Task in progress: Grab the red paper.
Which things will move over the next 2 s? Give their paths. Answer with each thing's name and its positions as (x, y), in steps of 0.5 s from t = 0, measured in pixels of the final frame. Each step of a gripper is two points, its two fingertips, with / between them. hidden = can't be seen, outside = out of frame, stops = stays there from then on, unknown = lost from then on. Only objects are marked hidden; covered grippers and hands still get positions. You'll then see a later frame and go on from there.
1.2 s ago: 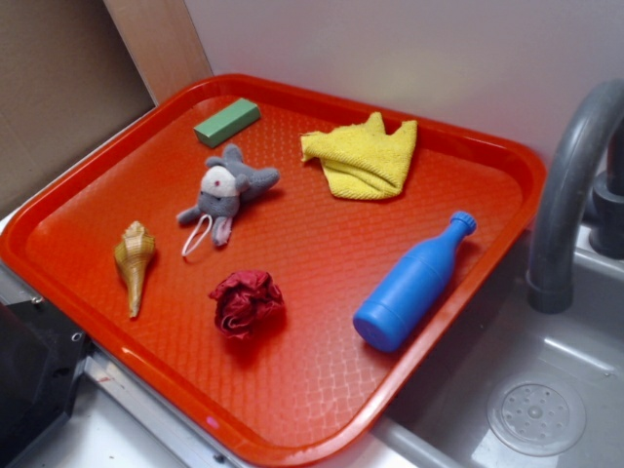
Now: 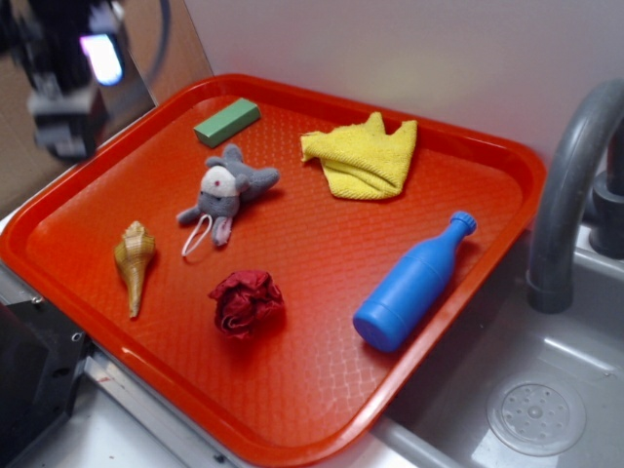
crumpled red paper: (247, 303) (247, 303) (247, 303) (238, 300) (194, 226)
black robot gripper: (59, 63)/(119, 63) (144, 189)/(214, 200) (207, 261)/(273, 273) (211, 278)/(258, 291) (176, 216)/(213, 229)

